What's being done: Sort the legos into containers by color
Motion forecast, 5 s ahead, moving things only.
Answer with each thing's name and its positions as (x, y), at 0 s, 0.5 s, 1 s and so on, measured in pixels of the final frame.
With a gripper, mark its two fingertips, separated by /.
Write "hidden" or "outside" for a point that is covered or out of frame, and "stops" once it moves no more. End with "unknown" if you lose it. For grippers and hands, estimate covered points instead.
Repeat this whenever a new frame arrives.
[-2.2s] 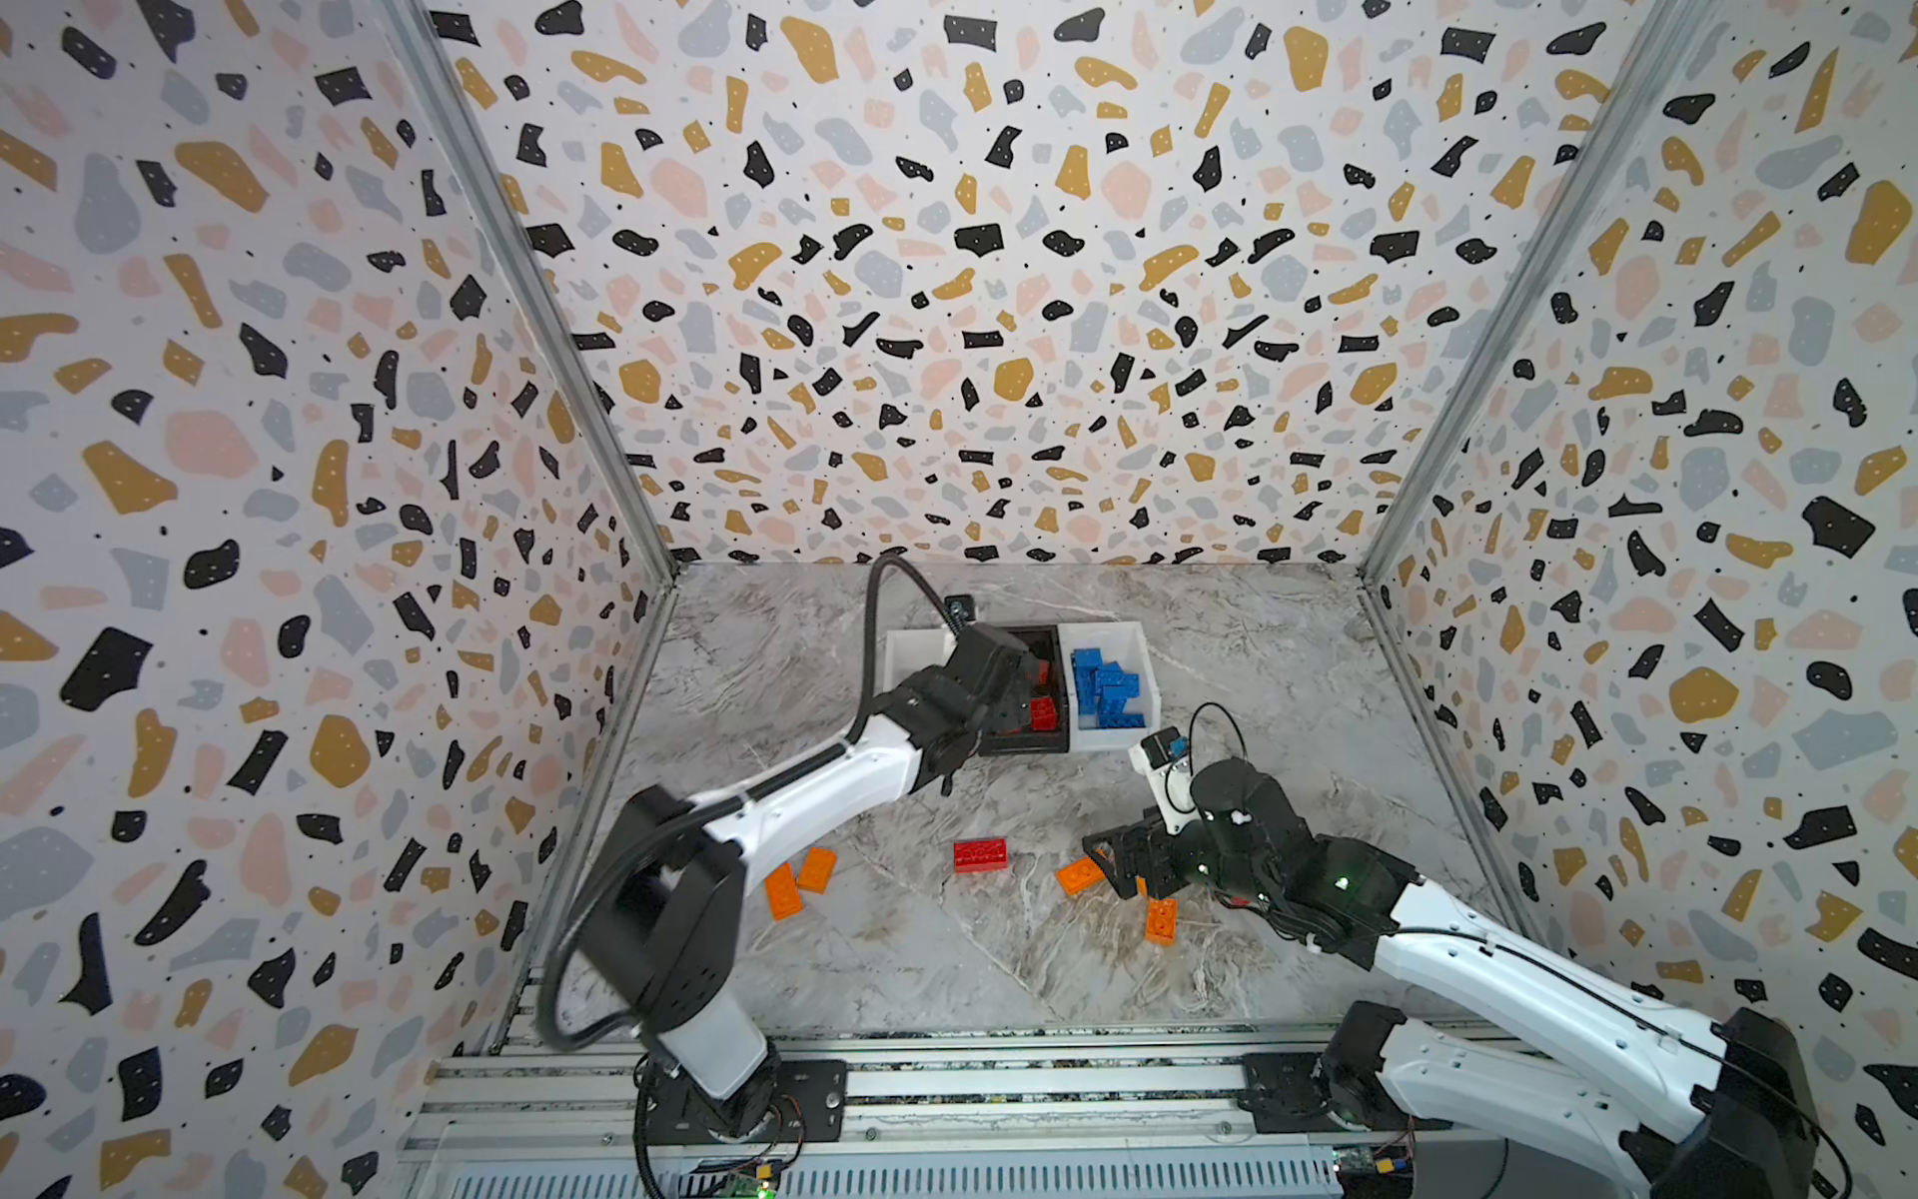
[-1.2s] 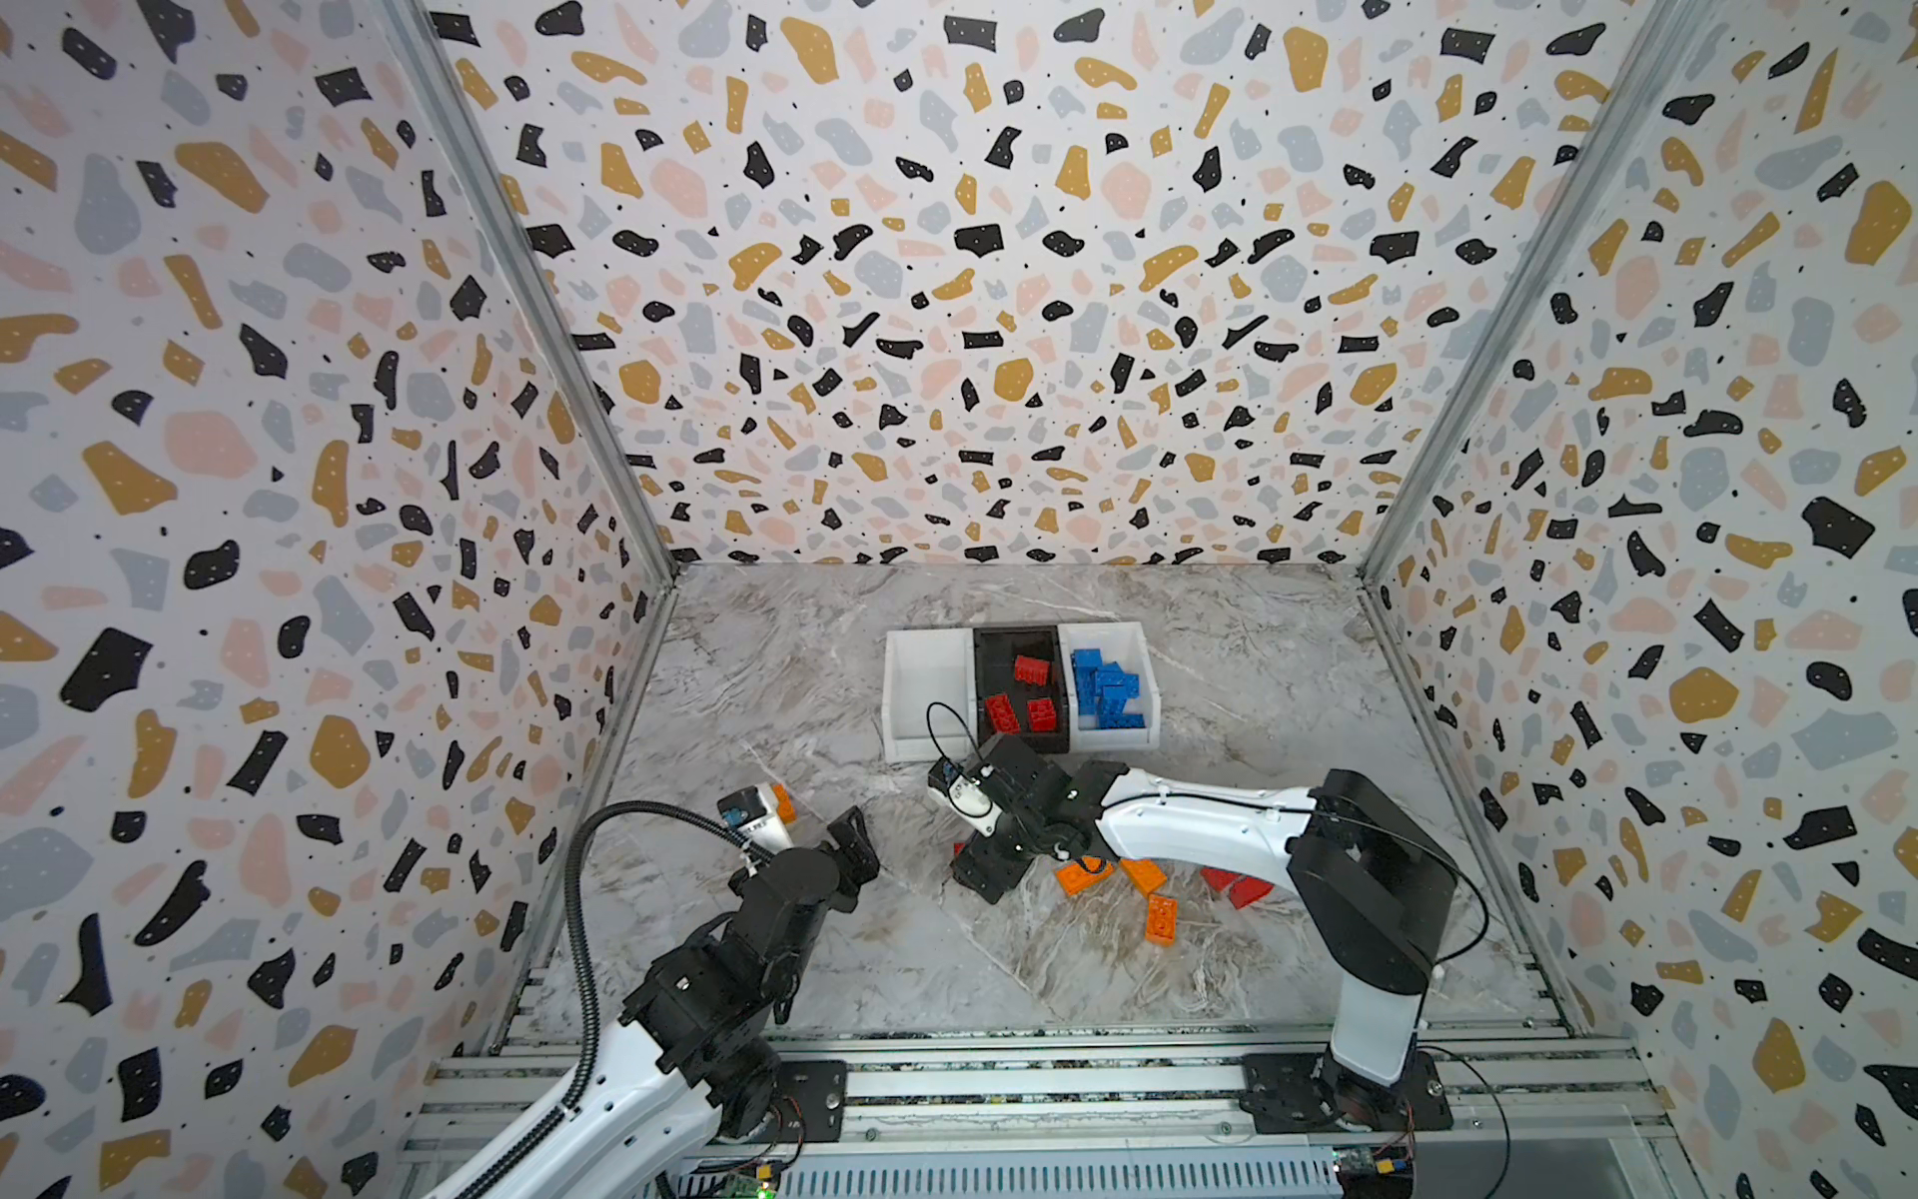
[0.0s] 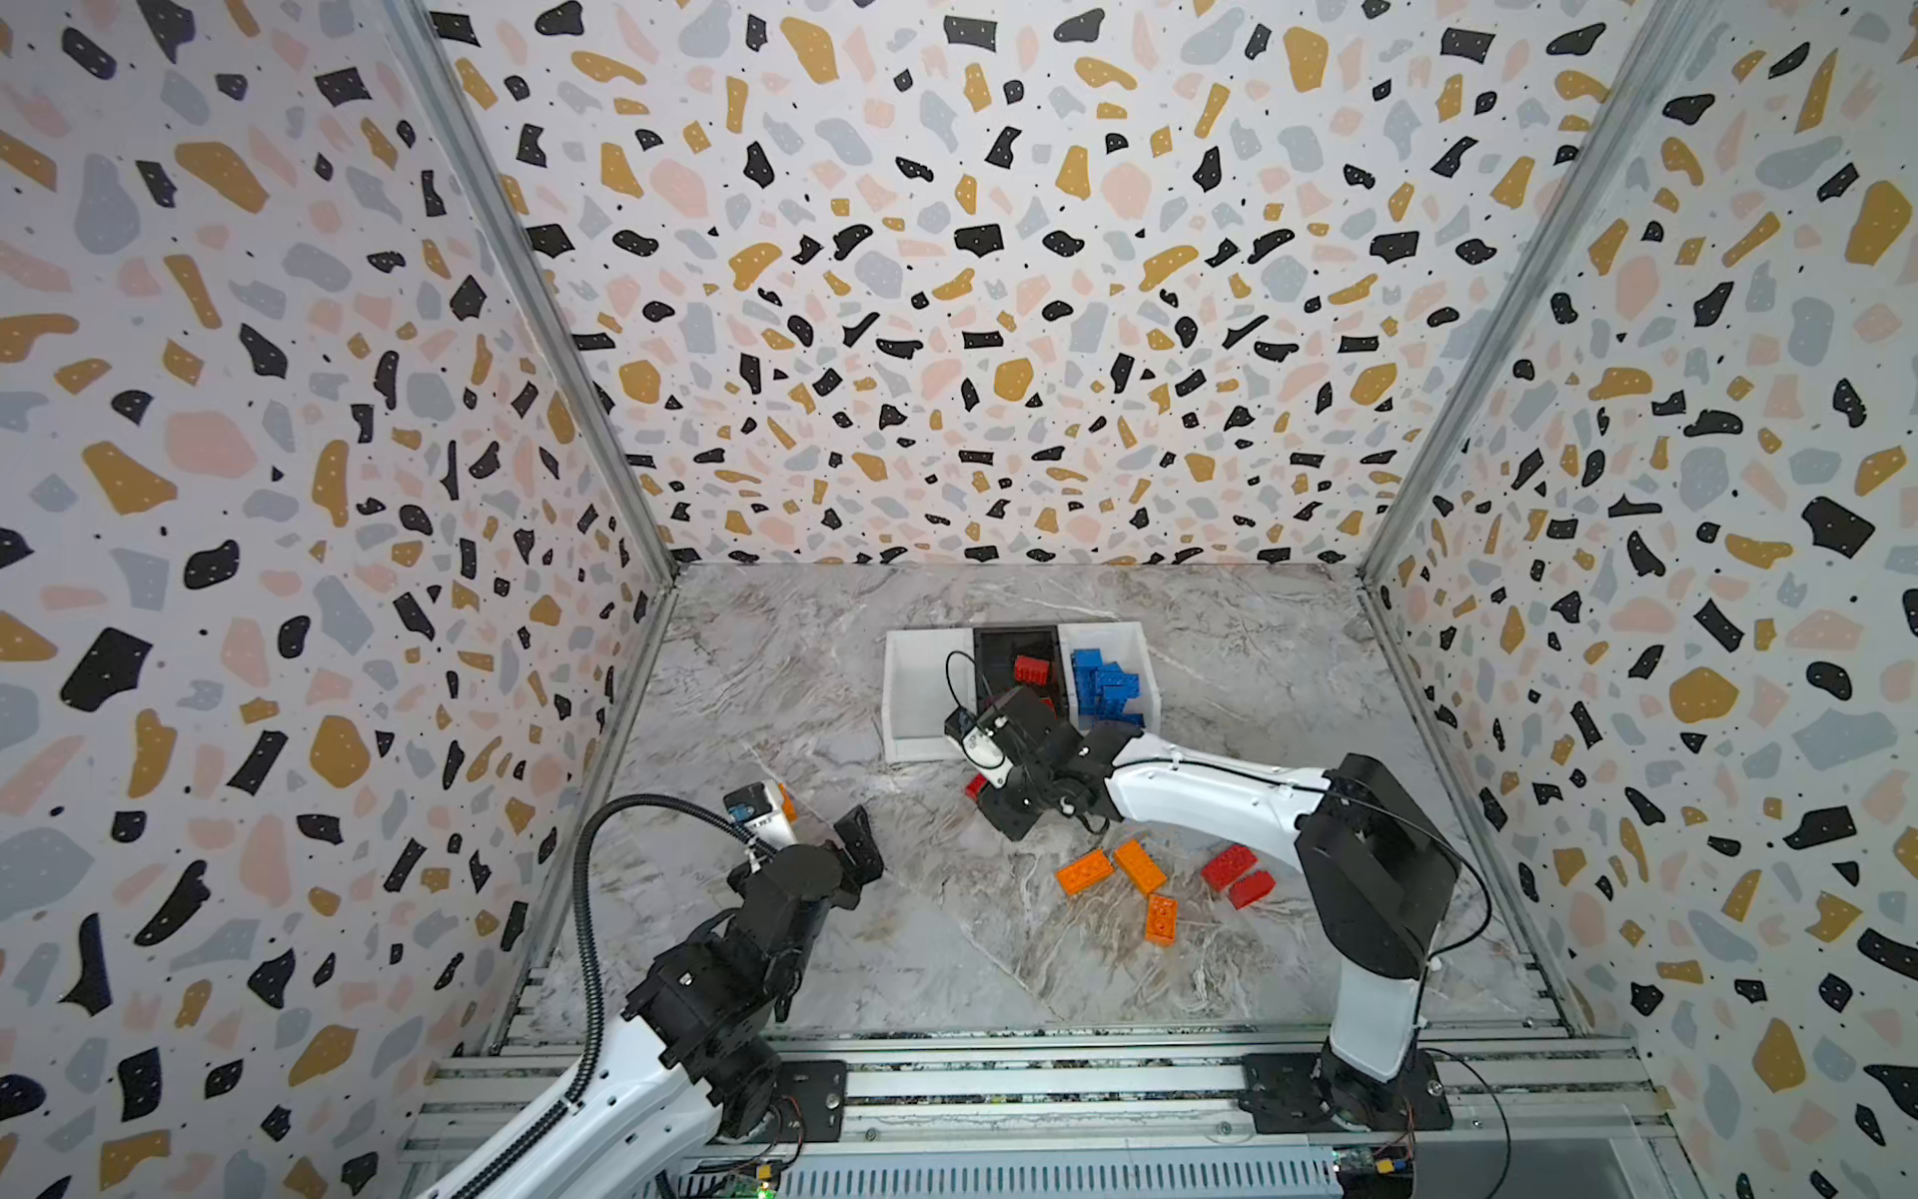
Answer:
red lego brick: (992, 791) (1004, 686) hidden (1031, 662) (1031, 662) (1031, 662) (1031, 662) hidden hidden (1031, 662) (1031, 662)
red lego brick: (1229, 866) (1229, 866) (1229, 866) (1229, 866) (1224, 868) (1217, 872) hidden hidden hidden (1019, 677) (1019, 677)
robot's left gripper: (788, 845)/(863, 813) (827, 819)/(899, 793) (852, 812)/(922, 790) (939, 805)/(1010, 804) (972, 801)/(1043, 806) (961, 796)/(1034, 801) (950, 794)/(1023, 799) (933, 797)/(1007, 800) (898, 809)/(973, 807) (916, 816)/(992, 819) (990, 812)/(1061, 832)
robot's right gripper: (981, 802)/(996, 786) (988, 667)/(1007, 658) (997, 654)/(1035, 642) (1158, 776)/(1217, 775) (1199, 817)/(1262, 836) (1169, 846)/(1228, 862) (1165, 860)/(1209, 867) (1103, 761)/(1149, 764) (1006, 655)/(1049, 651) (1063, 688)/(1121, 682) (1204, 856)/(1271, 872)

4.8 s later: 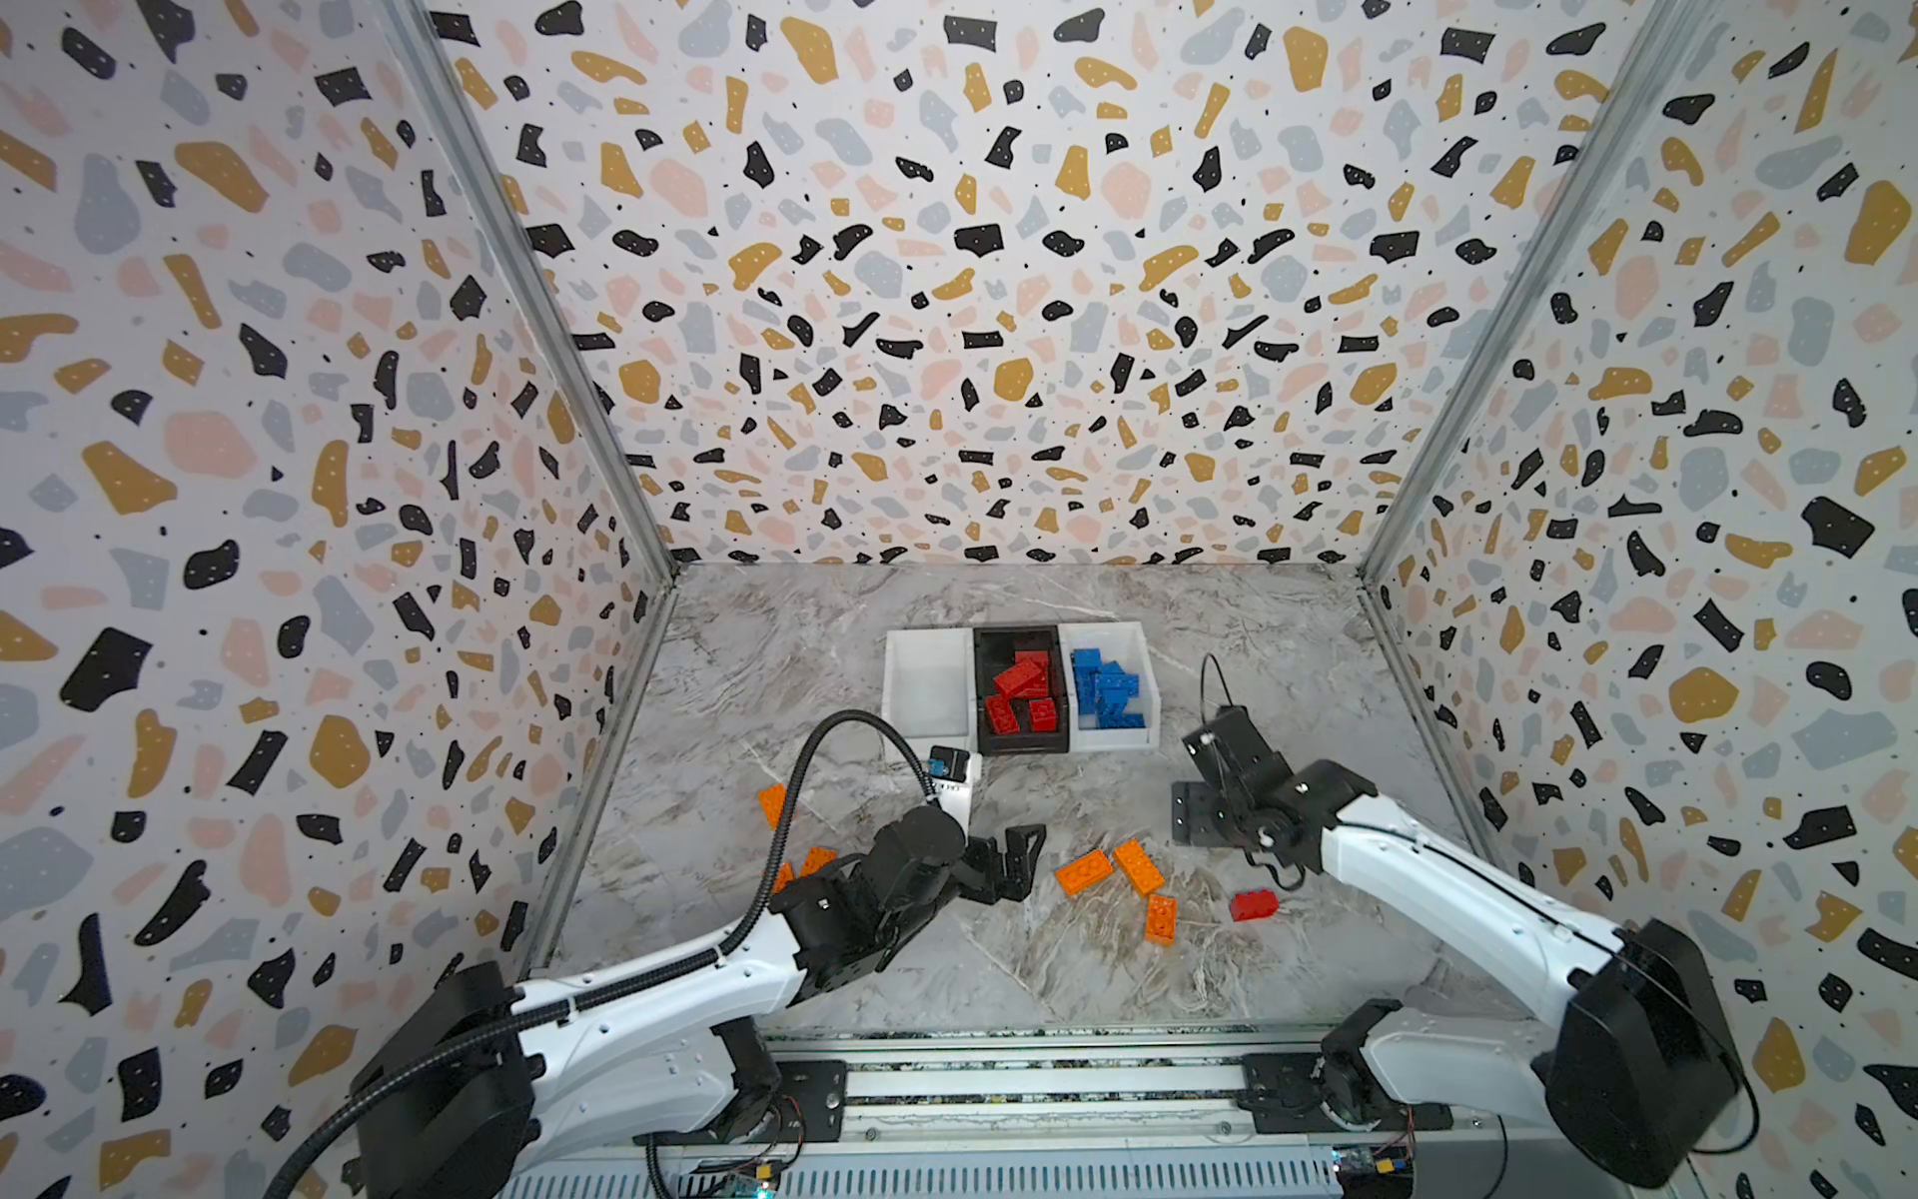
red lego brick: (1253, 905) (1253, 905) hidden hidden hidden hidden (1007, 674) stops
robot's left gripper: (971, 817)/(1044, 832) (989, 804)/(1059, 825) (977, 804)/(1048, 823) (971, 804)/(1043, 824) (950, 802)/(1025, 817) (893, 817)/(971, 816) (862, 827)/(942, 817) (781, 842)/(854, 803) (751, 822)/(821, 783) (760, 803)/(804, 781) (777, 808)/(800, 796)
robot's right gripper: (1177, 808)/(1243, 816) (1205, 860)/(1271, 882) (1196, 890)/(1252, 908) (1195, 896)/(1233, 907) (1148, 835)/(1184, 841) (1012, 689)/(1046, 685) (990, 678)/(1041, 665) (1030, 736)/(1096, 718) (1075, 790)/(1141, 775) (1097, 787)/(1162, 775) (1097, 786)/(1162, 776)

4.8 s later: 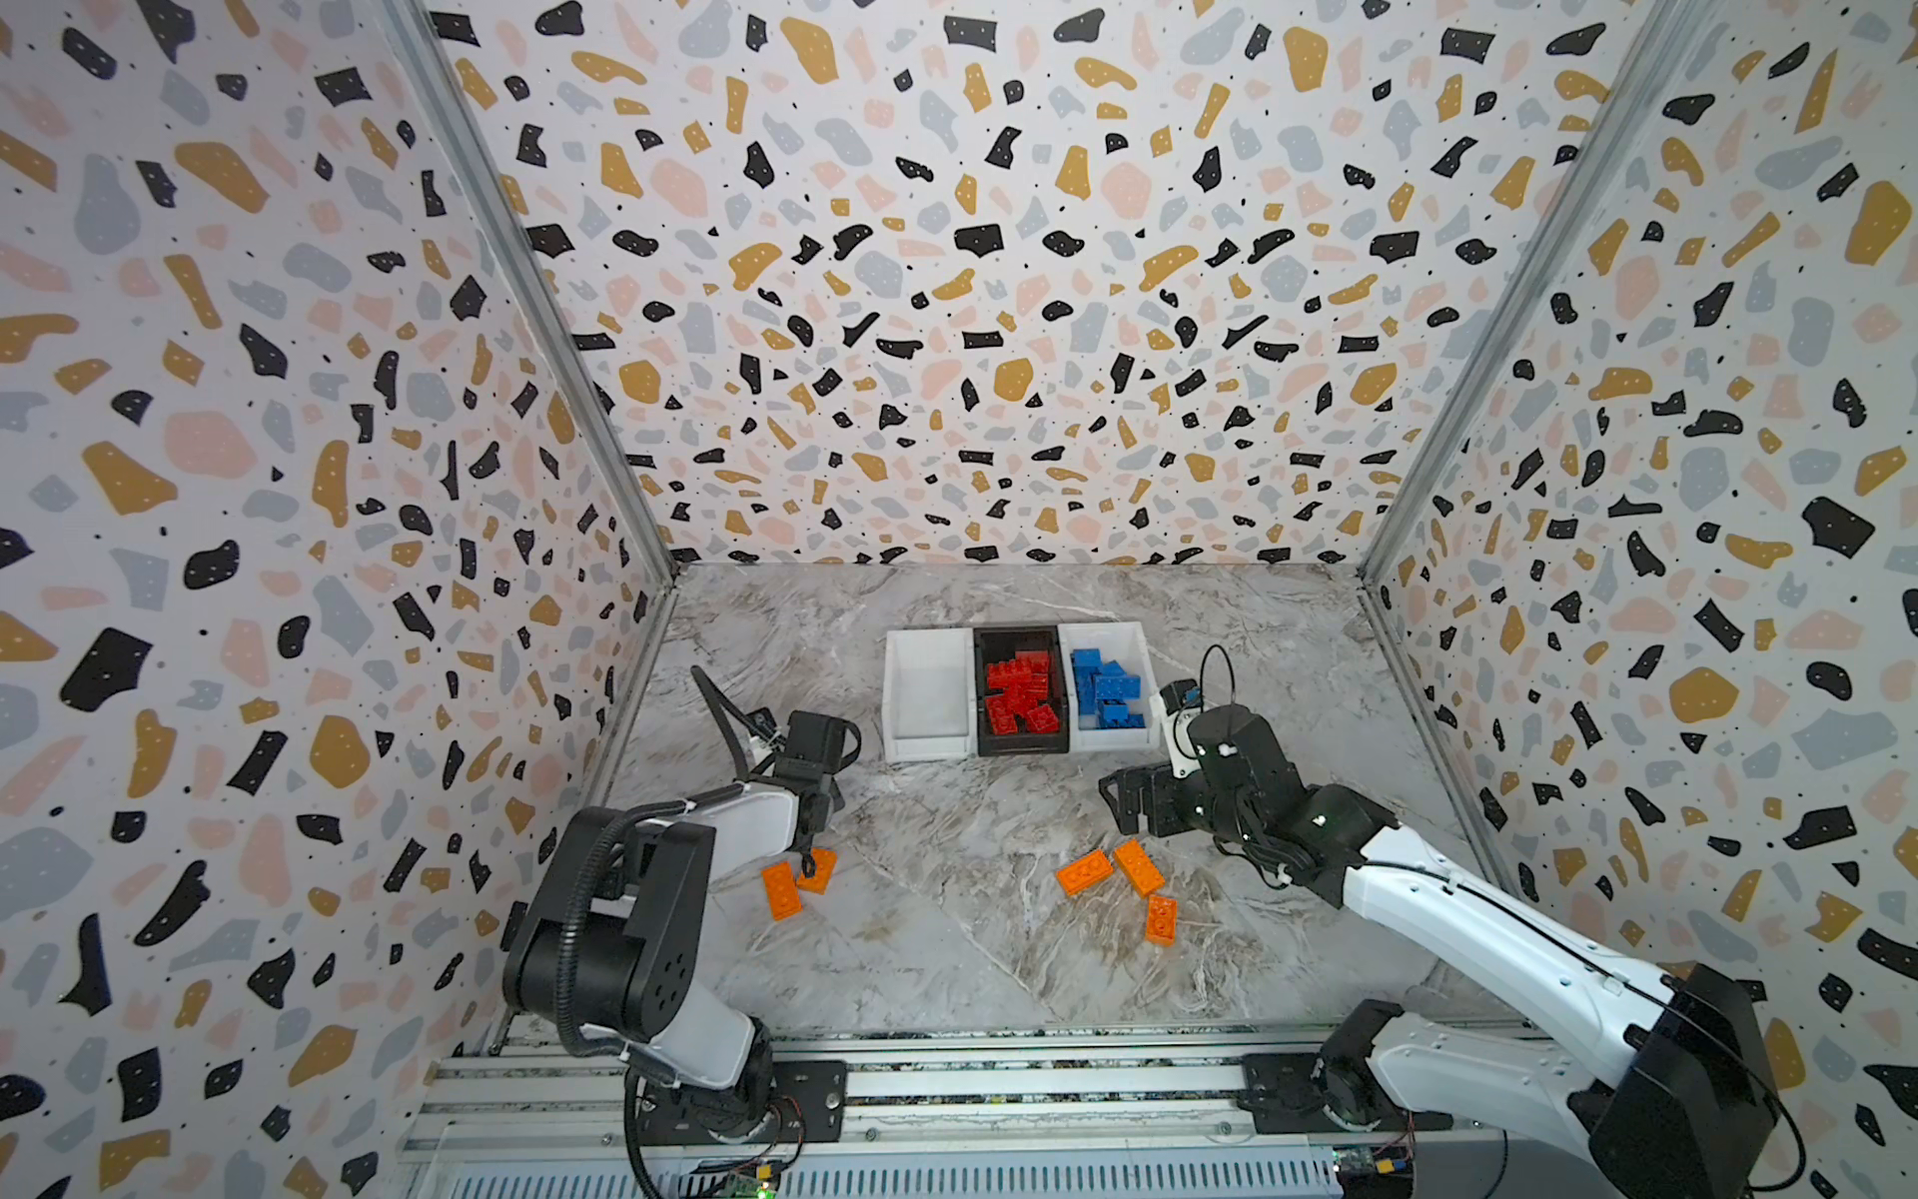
orange lego brick: (815, 869) (815, 869) (815, 869) (815, 869) hidden hidden hidden hidden hidden hidden (947, 716)
robot's left gripper: (770, 806)/(803, 789) (801, 789)/(826, 779) (890, 686)/(915, 681) (892, 680)/(945, 674) (798, 814)/(859, 800) (794, 864)/(853, 848) (821, 871)/(859, 861) (846, 836)/(872, 830) (906, 723)/(932, 718) (904, 697)/(953, 690) (794, 835)/(851, 811)
robot's right gripper: (1101, 781)/(1167, 772) (1096, 786)/(1160, 777) (1103, 789)/(1167, 779) (1119, 791)/(1184, 784) (1099, 801)/(1163, 791) (1087, 810)/(1151, 796) (1090, 809)/(1154, 796) (1093, 808)/(1157, 795) (1100, 806)/(1166, 794) (1099, 811)/(1167, 799) (1074, 812)/(1138, 795)

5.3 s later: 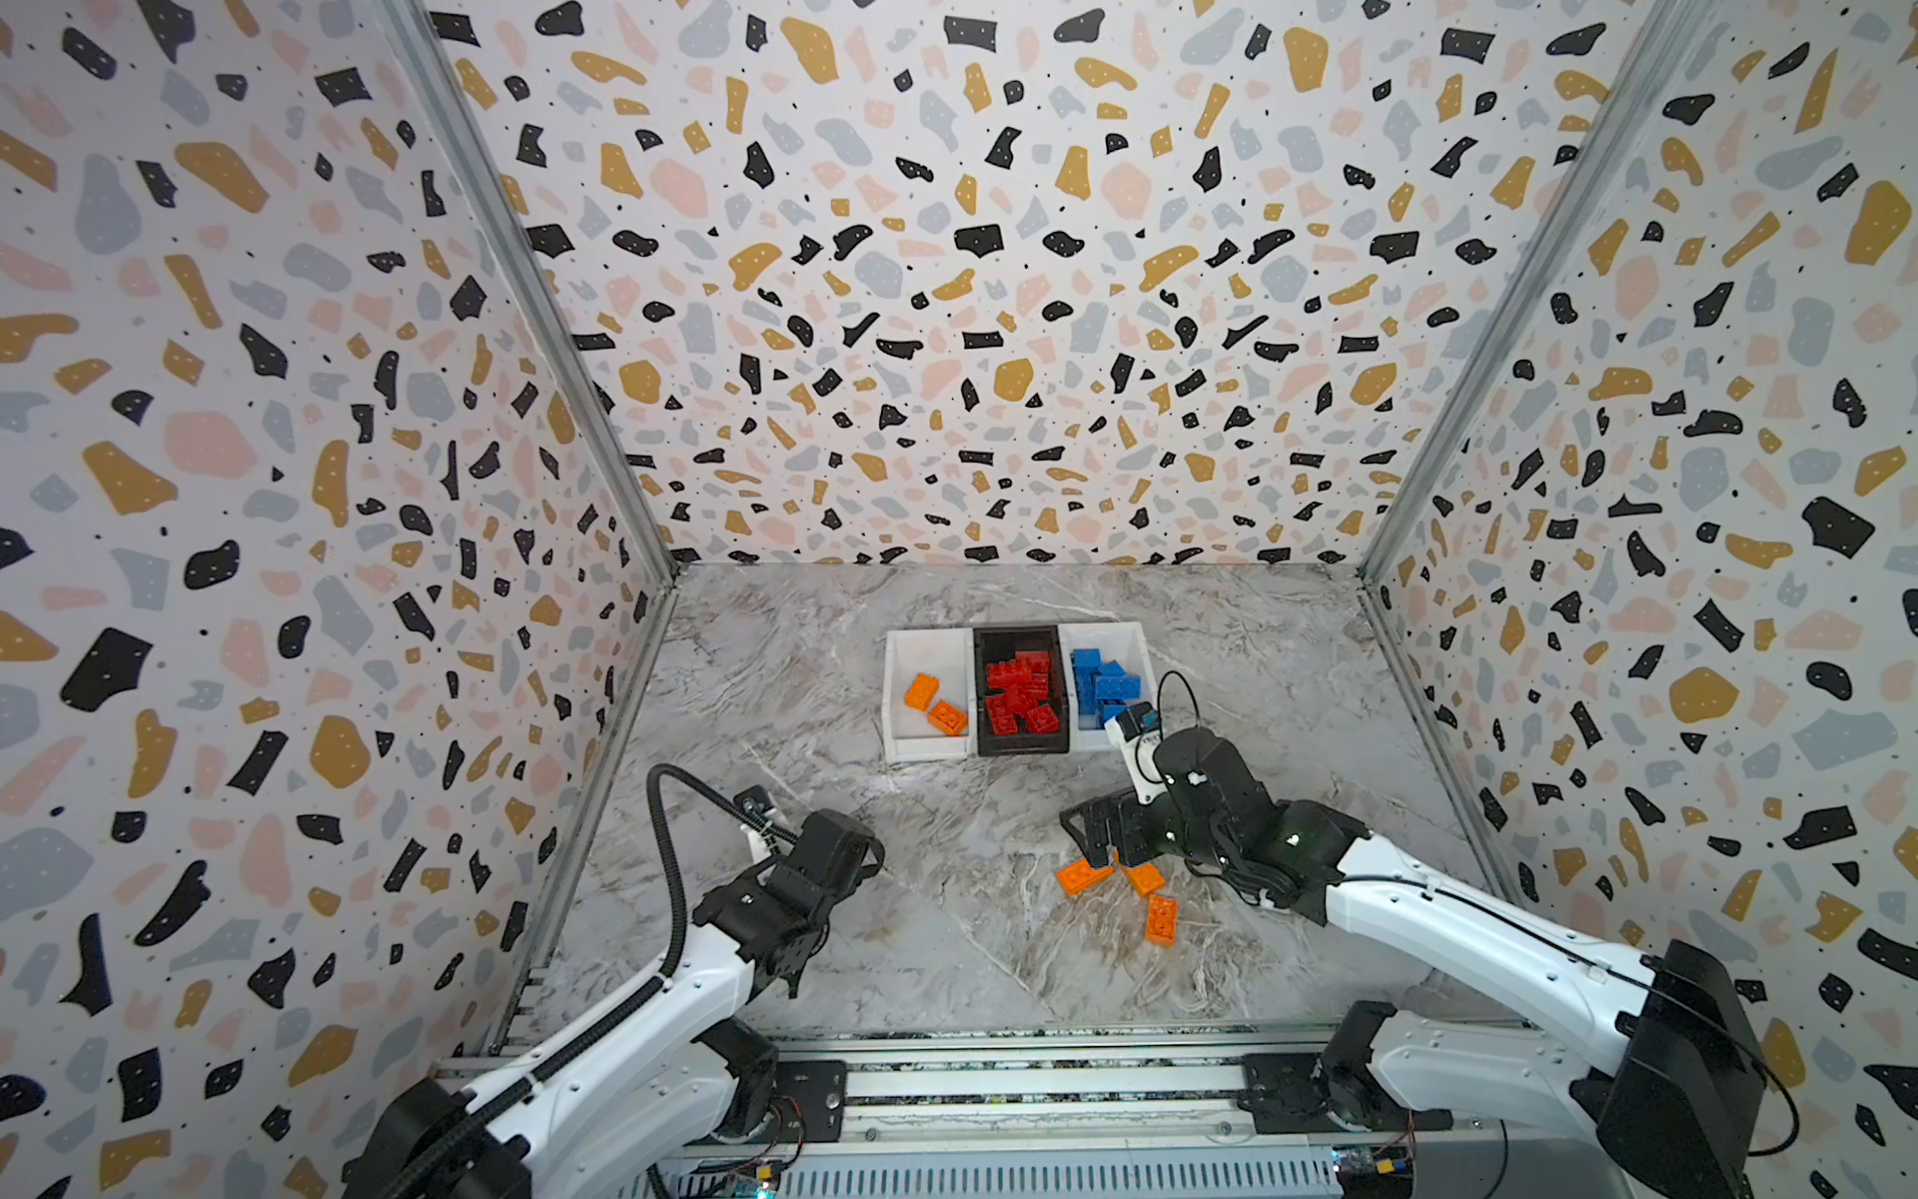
robot's left gripper: (771, 881)/(828, 849) (759, 902)/(810, 869) (778, 892)/(807, 874) (817, 817)/(842, 806) (905, 690)/(930, 685) (908, 663)/(967, 655) (855, 722)/(934, 705) (814, 774)/(894, 754) (801, 782)/(882, 761) stops
robot's right gripper: (1062, 814)/(1124, 795) (1075, 817)/(1137, 797) (1073, 819)/(1135, 801) (1080, 819)/(1142, 801) (1092, 821)/(1156, 806) (1113, 826)/(1178, 817) (1072, 876)/(1127, 859) (1051, 885)/(1105, 868) (1042, 870)/(1097, 854) stops

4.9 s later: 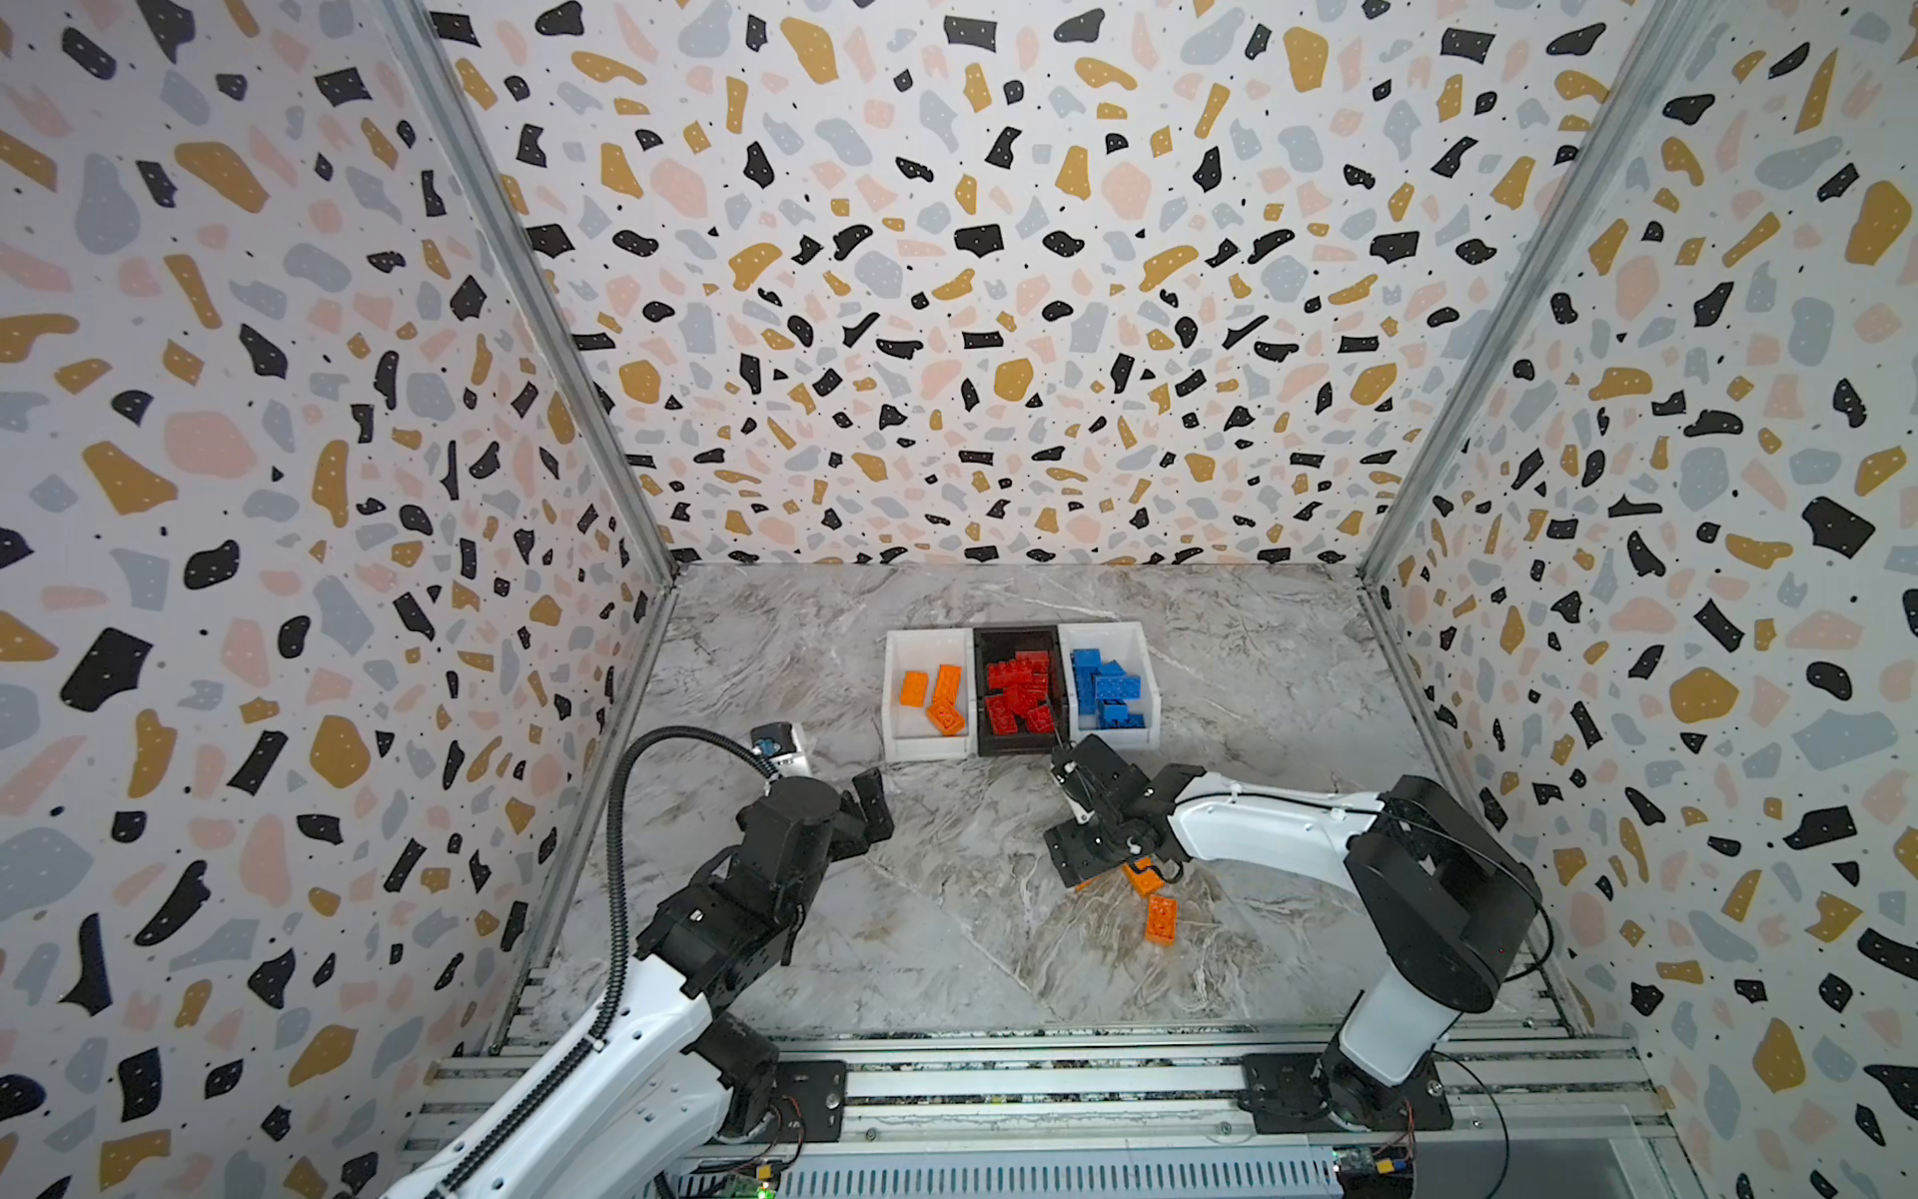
orange lego brick: (1139, 866) (1151, 875) (1151, 875) (1151, 875) (1151, 875) (1151, 875) hidden hidden hidden (1004, 713) hidden
robot's left gripper: (797, 795)/(877, 774) (797, 796)/(877, 775) (801, 804)/(879, 782) (824, 845)/(895, 821) (841, 846)/(904, 822) (864, 834)/(929, 816) (954, 828)/(1021, 826) (944, 813)/(1013, 812) (933, 817)/(1003, 816) (885, 831)/(957, 825) (851, 838)/(925, 825)
robot's right gripper: (1051, 856)/(1100, 836) (1046, 885)/(1096, 864) (1056, 882)/(1099, 867) (954, 729)/(997, 713) (899, 673)/(946, 652) (992, 722)/(1051, 695) (1118, 868)/(1179, 851) (1104, 875)/(1153, 861) (1102, 882)/(1123, 875) (995, 726)/(1015, 719) (913, 674)/(943, 661)

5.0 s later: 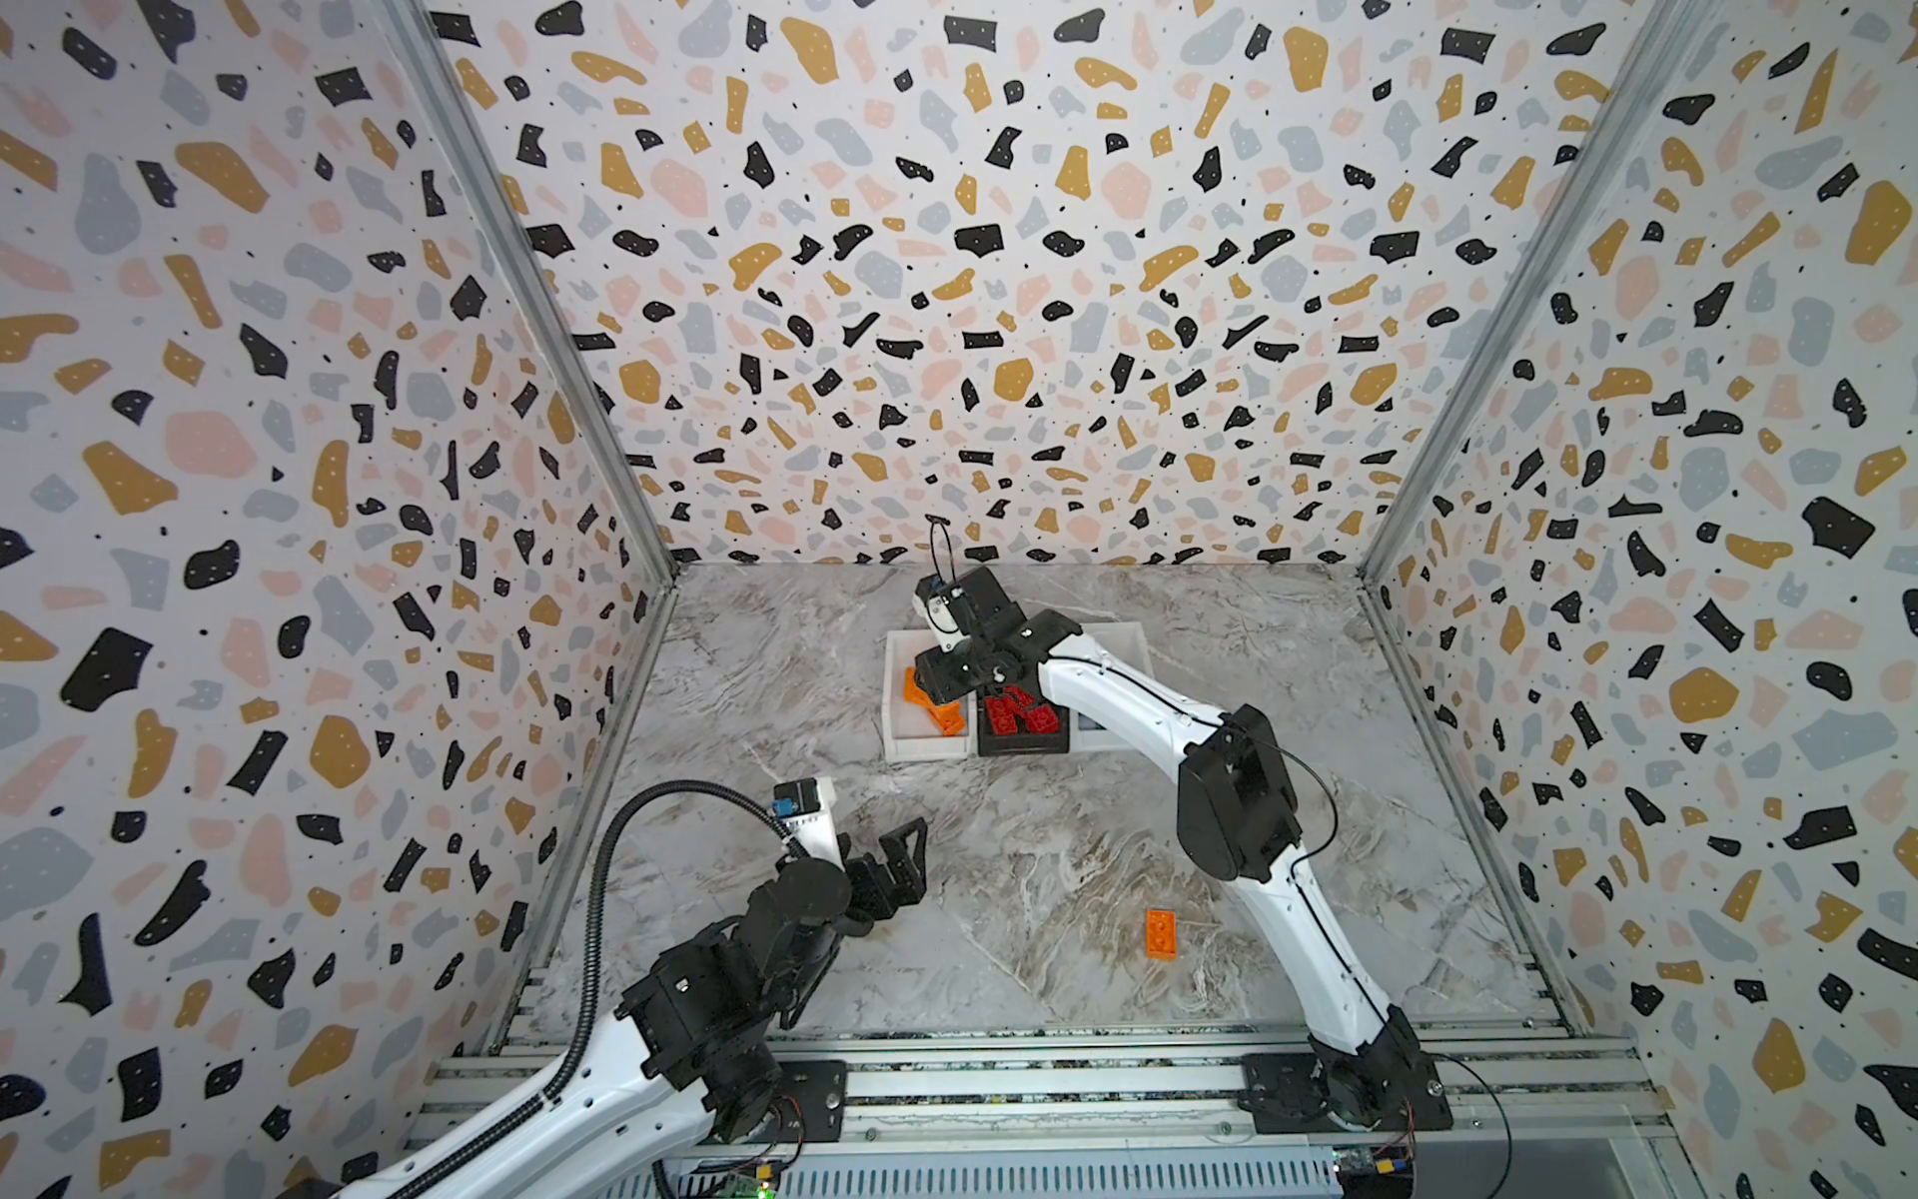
orange lego brick: (1160, 932) (1160, 932) (1160, 932) hidden hidden hidden (932, 716) stops
robot's left gripper: (851, 838)/(925, 825) (896, 829)/(969, 829) (959, 818)/(1028, 831) (936, 808)/(1005, 820) (916, 812)/(988, 819) (860, 827)/(934, 823) (798, 810)/(882, 791) (691, 809)/(780, 767) (650, 818)/(734, 771) (705, 774)/(787, 753) (710, 760)/(792, 742)
robot's right gripper: (913, 674)/(943, 661) (1027, 763)/(1066, 750) (1139, 892)/(1181, 894) (1134, 929)/(1159, 931) (1040, 790)/(1063, 789) (940, 692)/(960, 687) (947, 699)/(1010, 676) (1154, 795)/(1227, 772) (1261, 764)/(1342, 766) (1250, 755)/(1323, 753) (1244, 734)/(1316, 729)

